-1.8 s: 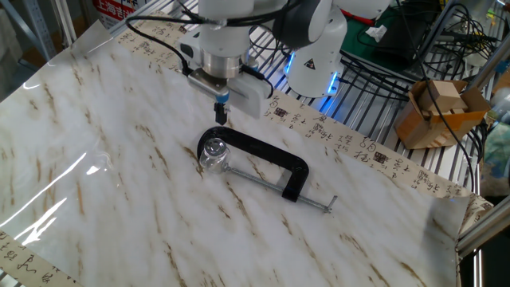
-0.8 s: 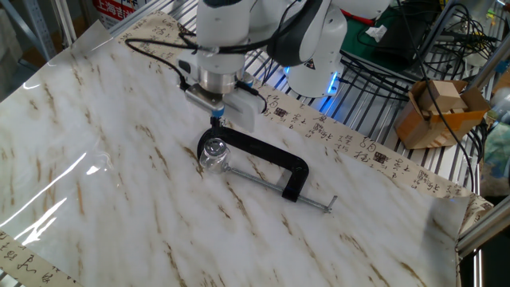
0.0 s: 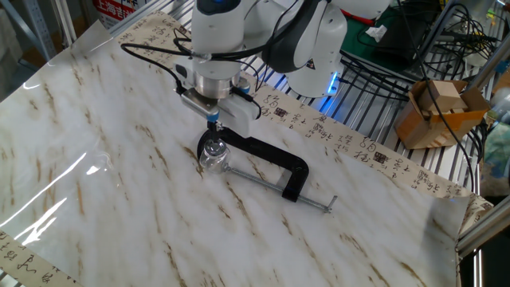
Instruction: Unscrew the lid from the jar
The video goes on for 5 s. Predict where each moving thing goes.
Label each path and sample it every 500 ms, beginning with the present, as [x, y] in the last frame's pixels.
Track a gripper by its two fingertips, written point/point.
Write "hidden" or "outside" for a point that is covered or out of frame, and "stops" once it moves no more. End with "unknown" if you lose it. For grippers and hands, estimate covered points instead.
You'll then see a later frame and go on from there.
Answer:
gripper: [214, 139]/[214, 139] [215, 138]/[215, 138] [215, 138]/[215, 138] [214, 138]/[214, 138] [214, 138]/[214, 138] [214, 138]/[214, 138] [214, 138]/[214, 138] [205, 133]/[230, 152] [207, 138]/[232, 157] [205, 138]/[230, 157] [207, 136]/[228, 158]

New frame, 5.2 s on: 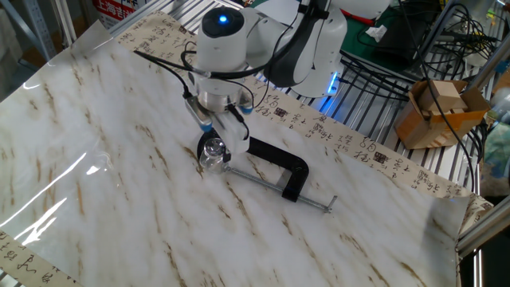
gripper: [208, 135]/[226, 159] [212, 134]/[222, 160] [215, 134]/[219, 161] [218, 134]/[215, 161] [222, 135]/[211, 160] [224, 137]/[208, 159] stops

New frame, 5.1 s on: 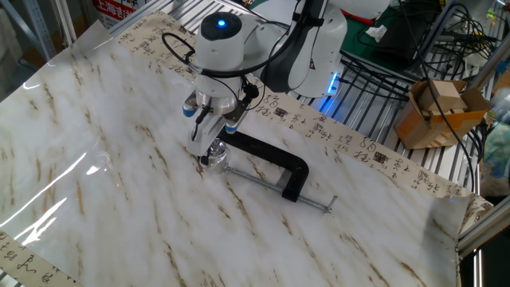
gripper: [221, 139]/[206, 162] [222, 139]/[207, 162] [222, 137]/[208, 161] [222, 137]/[208, 161] [222, 137]/[208, 161] [218, 142]/[210, 156] [216, 142]/[211, 157] [215, 142]/[213, 157] [213, 141]/[214, 157] stops

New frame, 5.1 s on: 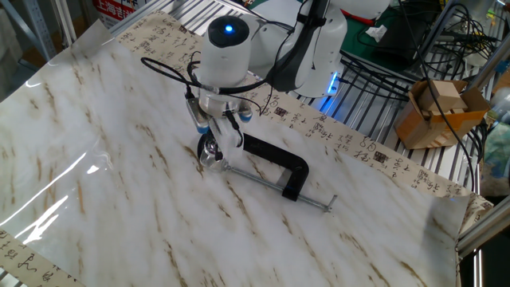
gripper: [210, 142]/[217, 157] [209, 143]/[219, 156] [207, 145]/[220, 157] [207, 145]/[220, 157] [207, 145]/[220, 157] [204, 141]/[224, 160] [204, 137]/[225, 160] [208, 134]/[222, 159] [211, 133]/[219, 159] [215, 133]/[216, 159] [218, 133]/[213, 159]

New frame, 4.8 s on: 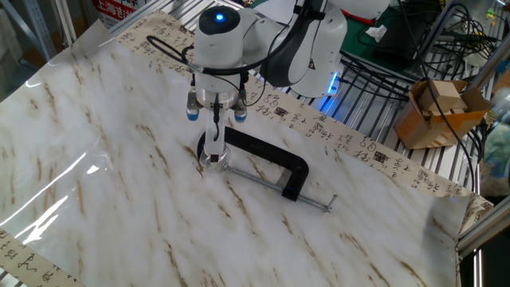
gripper: [216, 133]/[215, 159] [219, 134]/[211, 158] [222, 135]/[208, 157] [224, 136]/[204, 154] [226, 137]/[203, 154] [226, 136]/[205, 155] stops

